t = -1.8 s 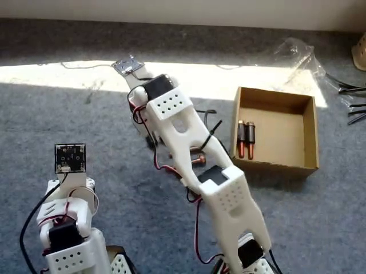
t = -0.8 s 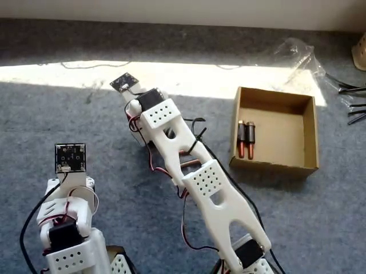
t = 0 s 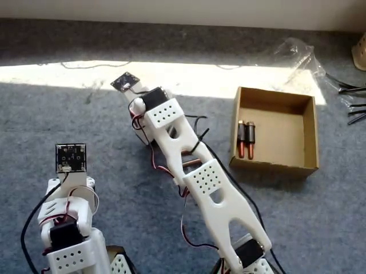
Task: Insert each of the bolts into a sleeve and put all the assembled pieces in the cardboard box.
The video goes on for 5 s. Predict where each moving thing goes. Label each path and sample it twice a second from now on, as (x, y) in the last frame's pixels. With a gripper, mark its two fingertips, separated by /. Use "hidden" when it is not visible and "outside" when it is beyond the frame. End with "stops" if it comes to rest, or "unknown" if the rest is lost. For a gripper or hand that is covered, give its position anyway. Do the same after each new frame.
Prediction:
black sleeve: hidden hidden hidden (189, 101) (239, 139) (246, 159) (248, 164) (249, 166) (253, 168) (264, 169) (272, 172)
left gripper: (82, 184)/(87, 184) (88, 183)/(93, 183) (90, 182)/(95, 183) (98, 182)/(102, 183) (108, 183)/(113, 184) (115, 184)/(120, 186) (118, 183)/(123, 185) (121, 180)/(125, 183) (126, 176)/(130, 179) (142, 161)/(147, 166) (155, 152)/(161, 161)
right gripper: (146, 139)/(157, 134) (145, 126)/(157, 120) (151, 102)/(164, 95) (182, 106)/(197, 98) (228, 143)/(246, 136) (235, 160)/(254, 156) (238, 165)/(255, 162) (240, 166)/(256, 165) (244, 168)/(260, 168) (255, 169)/(271, 170) (264, 171)/(280, 173)

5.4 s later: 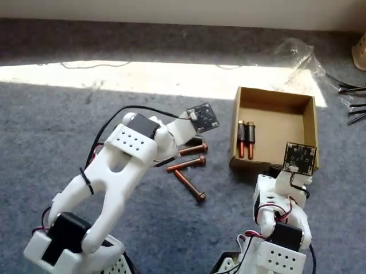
black sleeve: (275, 172) (280, 173) (283, 174) (283, 174) (283, 174) (294, 175) (305, 184) stops
left gripper: (164, 148)/(173, 161) (173, 153)/(178, 168) (181, 158)/(181, 176) (185, 165)/(183, 182) (189, 172)/(185, 189) (193, 176)/(187, 193) (193, 177)/(187, 193) (194, 179)/(187, 193) (194, 181)/(187, 192) (193, 181)/(188, 189) (193, 181)/(189, 188)
right gripper: (267, 171)/(283, 173) (272, 171)/(287, 175) (274, 172)/(290, 176) (274, 172)/(290, 176) (274, 172)/(290, 176) (287, 172)/(301, 179) (299, 181)/(312, 188) stops

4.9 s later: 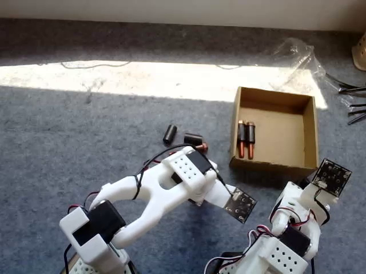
black sleeve: (305, 185) (305, 185) (305, 185) (305, 185) (305, 185) (305, 185) (305, 185) (305, 185) (305, 185) (295, 183) (279, 177)
copper bolt: hidden hidden hidden (170, 155) (147, 156) (123, 158) (120, 160) stops
black sleeve: (170, 134) (170, 134) (170, 134) hidden hidden (153, 122) stops
left gripper: (193, 182)/(188, 189) (192, 175)/(191, 183) (185, 158)/(192, 163) (171, 147)/(178, 150) (144, 146)/(152, 148) (119, 148)/(128, 149) (118, 149)/(128, 151) (117, 149)/(129, 152) stops
right gripper: (298, 182)/(312, 189) (298, 182)/(312, 189) (298, 182)/(312, 189) (298, 182)/(312, 189) (298, 182)/(312, 189) (298, 182)/(312, 189) (298, 182)/(312, 189) (298, 182)/(312, 189) (298, 182)/(312, 189) (288, 180)/(302, 186) (272, 175)/(287, 179)

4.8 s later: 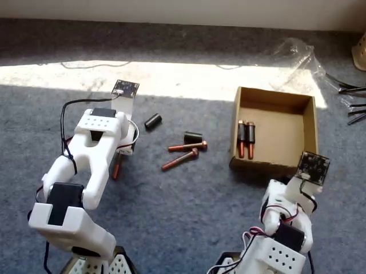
black sleeve: (285, 182) (277, 174) (277, 174) (264, 169) (230, 158) (192, 153) (176, 151) (174, 154) (170, 155) (167, 149) (167, 149)
copper bolt: (120, 161) (120, 161) (120, 161) (116, 157) (104, 147) hidden (97, 126) (101, 117) (117, 107) (130, 102) (145, 106)
left gripper: (116, 150)/(130, 153) (117, 150)/(129, 153) (118, 150)/(128, 153) (114, 146)/(122, 148) (101, 135)/(109, 137) (94, 130)/(103, 131) (90, 121)/(101, 122) (94, 113)/(107, 113) (110, 103)/(125, 102) (122, 96)/(139, 96) (136, 99)/(154, 100)
right gripper: (277, 179)/(292, 184) (269, 173)/(284, 176) (269, 173)/(285, 176) (255, 169)/(271, 169) (221, 158)/(237, 154) (183, 154)/(198, 145) (168, 150)/(182, 143) (166, 153)/(180, 146) (162, 155)/(175, 147) (158, 149)/(172, 141) (158, 149)/(171, 140)

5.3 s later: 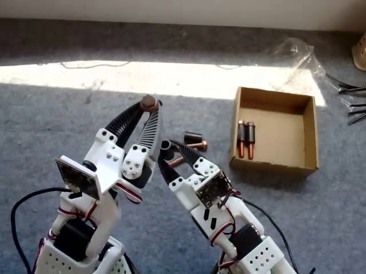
black sleeve: (167, 150) (167, 150) (167, 150) (167, 150) (167, 150) (167, 150) (166, 151) (166, 151) (170, 150) (192, 146) (213, 142)
copper bolt: (150, 109) (157, 118) (159, 122) (160, 125) (162, 131) (164, 138) (168, 151) (168, 154) (172, 153) (193, 149) (214, 144)
left gripper: (142, 102)/(160, 103) (148, 111)/(165, 113) (150, 115)/(167, 117) (151, 119)/(167, 120) (154, 125)/(170, 128) (157, 129)/(174, 134) (161, 132)/(188, 142) (140, 124)/(170, 129) (110, 114)/(136, 114) (96, 118)/(111, 118) (82, 122)/(86, 122)
right gripper: (158, 150)/(172, 140) (158, 150)/(172, 141) (158, 150)/(172, 141) (158, 150)/(172, 141) (158, 151)/(172, 142) (158, 151)/(171, 142) (157, 151)/(170, 142) (157, 151)/(170, 142) (162, 150)/(174, 141) (183, 145)/(197, 138) (205, 140)/(220, 135)

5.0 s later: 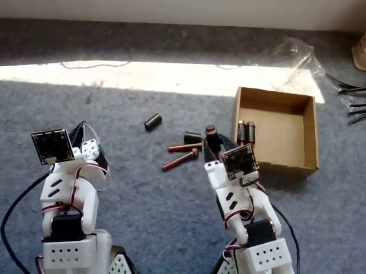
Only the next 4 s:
black sleeve: (213, 142) (243, 127) (265, 115) hidden hidden hidden (260, 126) stops
copper bolt: (214, 144) (243, 129) (265, 118) (267, 123) (268, 131) hidden (261, 134) stops
left gripper: (82, 122)/(86, 122) (89, 129)/(93, 129) (94, 135)/(98, 135) (95, 136)/(98, 137) (95, 136)/(98, 137) (85, 137)/(88, 137) (71, 139)/(75, 138) (69, 139)/(72, 139) (72, 140)/(76, 140)
right gripper: (205, 140)/(220, 135) (234, 124)/(250, 121) (257, 112)/(272, 112) (260, 117)/(275, 117) (260, 123)/(277, 124) (246, 121)/(264, 120) (211, 128)/(225, 117) (198, 141)/(203, 125) (193, 145)/(196, 128)

